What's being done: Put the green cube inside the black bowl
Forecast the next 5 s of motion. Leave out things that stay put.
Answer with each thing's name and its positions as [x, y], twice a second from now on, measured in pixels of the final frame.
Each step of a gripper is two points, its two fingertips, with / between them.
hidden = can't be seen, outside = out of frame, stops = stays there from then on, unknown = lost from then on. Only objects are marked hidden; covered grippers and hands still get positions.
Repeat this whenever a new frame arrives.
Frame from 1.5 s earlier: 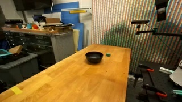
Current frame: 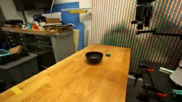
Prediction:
gripper: [146, 27]/[140, 29] [138, 30]/[131, 32] [129, 34]/[123, 36] [123, 38]/[118, 40] [118, 41]/[113, 43] [115, 45]/[110, 48] [114, 50]/[109, 52] [112, 51]/[108, 53] [111, 52]/[107, 54] [110, 55]/[109, 57] [110, 55]/[109, 56]

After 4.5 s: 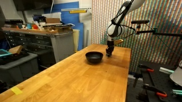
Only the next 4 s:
green cube: [108, 55] [108, 54] [104, 50] [101, 46] [97, 43] [96, 49] [96, 54] [96, 58] [97, 58]
gripper: [110, 55]/[109, 57] [110, 55]/[109, 56] [108, 50]/[106, 51] [104, 43]/[102, 44] [100, 43]/[98, 45] [100, 49]/[99, 51] [99, 54]/[97, 56] [98, 54]/[95, 56] [97, 46]/[92, 48]

